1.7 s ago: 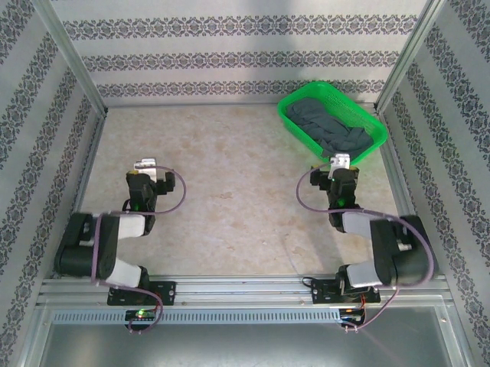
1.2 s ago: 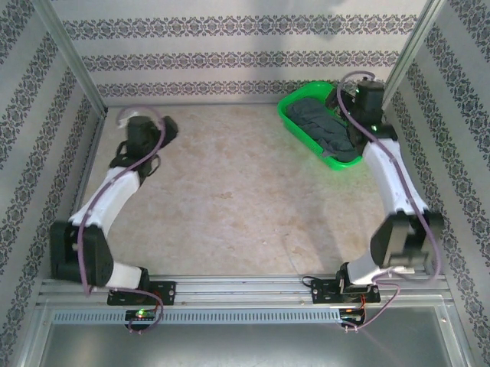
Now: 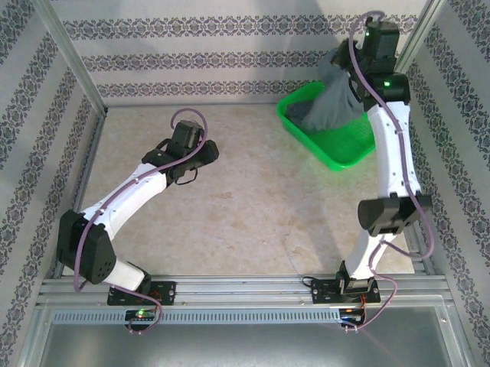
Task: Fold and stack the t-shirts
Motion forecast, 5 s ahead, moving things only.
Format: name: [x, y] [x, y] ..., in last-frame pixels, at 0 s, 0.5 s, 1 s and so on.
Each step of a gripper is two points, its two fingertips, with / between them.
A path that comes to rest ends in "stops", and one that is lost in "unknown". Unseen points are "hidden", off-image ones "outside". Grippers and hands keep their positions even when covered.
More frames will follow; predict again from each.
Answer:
dark gray t-shirt: [331, 98] [297, 128] [263, 157] [243, 175] [246, 170] [254, 168] [259, 185] [267, 197] [265, 195] [254, 191] [242, 189]
robot's left gripper: [203, 154]/[213, 150] [166, 152]/[177, 147] [154, 180]/[174, 169] [197, 190]/[218, 184] [197, 194]/[214, 189] [193, 191]/[193, 191] [187, 190]/[201, 184] [207, 171]/[223, 168] [218, 177]/[218, 177] [158, 123]/[159, 122] [163, 213]/[163, 213]
robot's right gripper: [343, 49]/[344, 49] [215, 56]/[216, 56] [206, 162]/[224, 159] [285, 153]/[301, 165] [288, 133]/[289, 134] [260, 115]/[261, 115] [293, 150]/[294, 150] [324, 198]/[325, 198] [318, 191]/[319, 191] [281, 110]/[282, 110] [284, 194]/[296, 198]

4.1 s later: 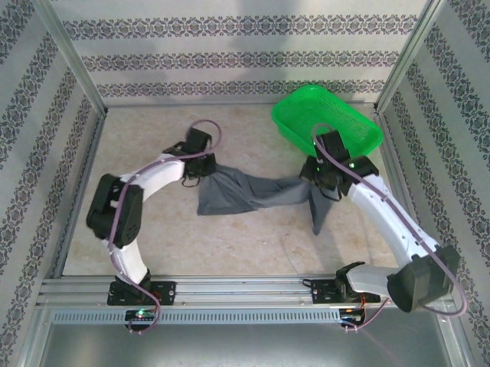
dark gray t-shirt: [264, 193] [252, 191] [240, 188] [227, 186] [229, 185] [230, 184] [230, 184] [228, 186] [224, 193] stops
robot's left gripper: [210, 169]/[210, 169] [154, 135]/[154, 135] [163, 212]/[163, 212] [176, 181]/[189, 173] [221, 171]/[236, 170] [225, 176]/[226, 176] [226, 157]/[226, 156] [224, 169]/[224, 169] [183, 217]/[183, 217] [175, 217]/[175, 217] [163, 205]/[163, 205]
robot's right gripper: [309, 174]/[310, 175] [282, 125]/[283, 126] [276, 189]/[286, 193] [269, 183]/[279, 187] [294, 183]/[304, 188] [296, 185]/[305, 190] [296, 183]/[305, 189] [296, 178]/[305, 184] [278, 166]/[288, 171] [274, 169]/[283, 175] [280, 166]/[281, 166]

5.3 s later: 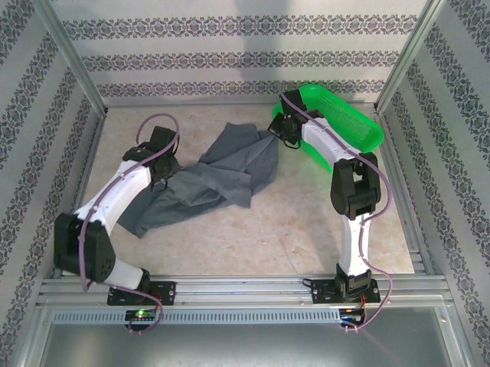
dark gray t-shirt: [204, 179] [230, 169] [224, 127] [219, 84] [214, 136] [212, 167] [214, 165] [216, 161] stops
green plastic basket: [328, 127] [351, 124] [353, 124] stops
robot's left gripper: [166, 172]/[166, 172] [200, 160]/[200, 160] [173, 111]/[173, 111] [116, 60]/[116, 60] [134, 173]/[134, 173] [140, 184]/[141, 184] [144, 185]/[144, 185] [143, 171]/[156, 163] [153, 186]/[162, 179] [158, 187]/[166, 180] [161, 188]/[167, 183]
robot's right gripper: [278, 132]/[278, 133] [310, 131]/[310, 131] [295, 94]/[295, 95] [307, 36]/[308, 37] [282, 186]/[282, 186] [281, 183]/[282, 184] [282, 183]/[283, 183] [277, 172]/[278, 172] stops

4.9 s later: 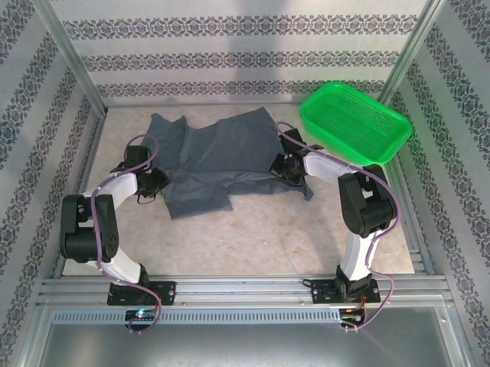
dark gray t-shirt: [216, 161] [216, 161] [216, 161] [213, 160] [209, 169] [208, 173] [207, 169] [206, 166] [198, 174] stops
robot's left gripper: [161, 187]/[167, 183] [164, 189]/[171, 184] [166, 189]/[166, 189] [148, 180]/[148, 180] [132, 204]/[132, 204] [128, 207]/[129, 207] [128, 203]/[128, 203] [130, 178]/[130, 178] [109, 185]/[110, 185] [115, 191]/[115, 191] [115, 191]/[115, 191]
robot's right gripper: [277, 175]/[278, 175] [277, 174]/[278, 175] [277, 174]/[278, 174] [277, 175]/[277, 175] [257, 218]/[266, 223] [300, 221]/[306, 230] [296, 212]/[297, 215] [301, 175]/[301, 175] [240, 216]/[248, 215] [265, 197]/[273, 200] [256, 193]/[258, 194]

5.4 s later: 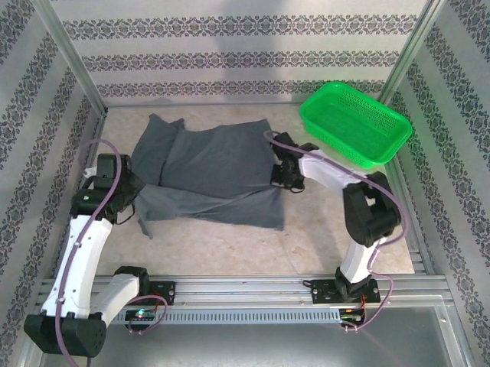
dark gray t-shirt: [207, 174] [225, 174] [215, 174] [217, 174] [217, 174] [216, 167] [213, 162] [205, 175] [199, 115] [199, 92] [205, 146]
robot's left gripper: [132, 186]/[132, 186] [152, 189]/[152, 189] [140, 189]/[140, 189] [140, 190]/[140, 190] [140, 190]/[140, 190] [140, 183]/[141, 183] [113, 144]/[113, 144] [93, 123]/[93, 123] [116, 93]/[116, 93] [68, 37]/[68, 37] [126, 189]/[131, 175]
robot's right gripper: [282, 186]/[283, 186] [270, 176]/[275, 175] [263, 186]/[278, 188] [281, 213]/[291, 222] [277, 210]/[281, 218] [280, 180]/[280, 181] [319, 116]/[320, 116] [332, 102]/[333, 102] [296, 58]/[296, 58] [340, 12]/[340, 13] [320, 159]/[330, 171]

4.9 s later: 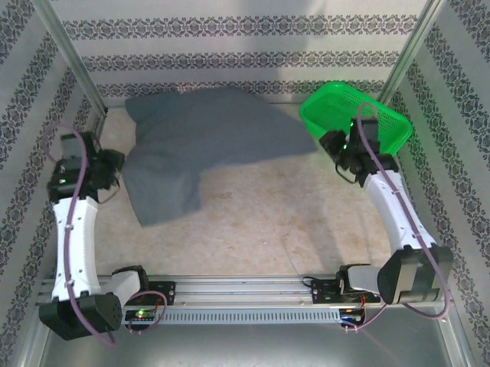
dark gray t-shirt: [205, 142] [204, 159] [204, 159] [206, 161] [211, 166] [215, 172] stops
robot's left gripper: [117, 167]/[120, 158] [135, 195]/[141, 185] [148, 192]/[151, 186] [151, 207]/[153, 202] [148, 213]/[150, 208] [143, 206]/[150, 197] [147, 248]/[157, 239] [155, 270]/[165, 262] [165, 258]/[165, 258] [161, 240]/[161, 240] [158, 241]/[159, 241]
robot's right gripper: [324, 139]/[331, 147] [302, 168]/[313, 176] [282, 166]/[289, 170] [287, 176]/[295, 180] [293, 199]/[301, 203] [297, 200]/[307, 206] [297, 186]/[308, 192] [290, 194]/[301, 200] [296, 201]/[305, 208] [315, 210]/[321, 218] [313, 209]/[318, 215]

